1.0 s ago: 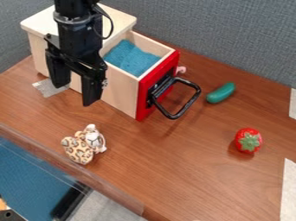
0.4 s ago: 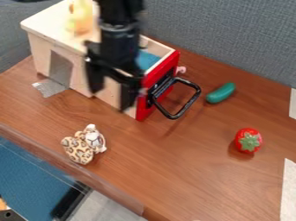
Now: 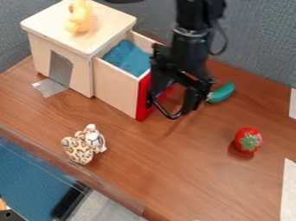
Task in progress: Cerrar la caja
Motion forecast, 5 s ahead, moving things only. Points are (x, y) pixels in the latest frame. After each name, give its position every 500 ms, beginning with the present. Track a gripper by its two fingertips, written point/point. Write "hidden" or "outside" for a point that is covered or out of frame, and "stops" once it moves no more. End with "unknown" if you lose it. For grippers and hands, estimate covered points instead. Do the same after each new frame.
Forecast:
wooden drawer with red front and black handle: (135, 75) (135, 75) (142, 74) (140, 75) (139, 76) (133, 73) (123, 68) (113, 63) (98, 56) (91, 52) (91, 52)
black robot gripper: (155, 96)/(185, 114) (180, 96)/(206, 117) (194, 96)/(210, 117) (191, 93)/(204, 109) (184, 88)/(202, 110) (174, 89)/(192, 110) (164, 93)/(175, 106) (153, 96)/(159, 103) (137, 90)/(142, 96) (129, 84)/(135, 89) (133, 72)/(145, 84)

